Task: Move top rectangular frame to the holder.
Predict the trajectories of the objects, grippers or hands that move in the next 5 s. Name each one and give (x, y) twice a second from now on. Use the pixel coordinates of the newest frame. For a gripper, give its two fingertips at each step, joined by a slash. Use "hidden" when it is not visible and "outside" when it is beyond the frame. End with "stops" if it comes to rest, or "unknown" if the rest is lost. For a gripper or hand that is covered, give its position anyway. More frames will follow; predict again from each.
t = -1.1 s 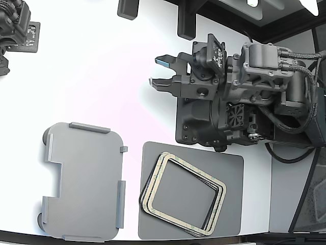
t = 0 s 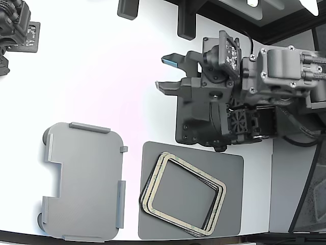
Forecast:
right gripper: (162, 59)/(156, 85) (172, 135)/(166, 160) (190, 166)/(184, 188) (189, 162)/(183, 182) (185, 158)/(180, 174) (183, 156)/(179, 170) (182, 157)/(179, 169) (182, 157)/(178, 168) (181, 156)/(177, 166) (180, 157)/(178, 165) (182, 160)/(180, 165)

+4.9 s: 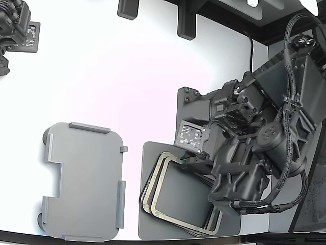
beige rectangular frame: (190, 197) (184, 203) (128, 197) (80, 186) (86, 183) (88, 182) (88, 182) (87, 182) stops
right gripper: (181, 160)/(180, 165) (183, 161)/(181, 166) (144, 160)/(142, 165) (110, 155)/(108, 160) (116, 155)/(114, 160) (118, 155)/(116, 160) (117, 155)/(116, 160) (117, 156)/(115, 161) (116, 155)/(113, 161) (119, 132)/(111, 142) (139, 77)/(127, 93)

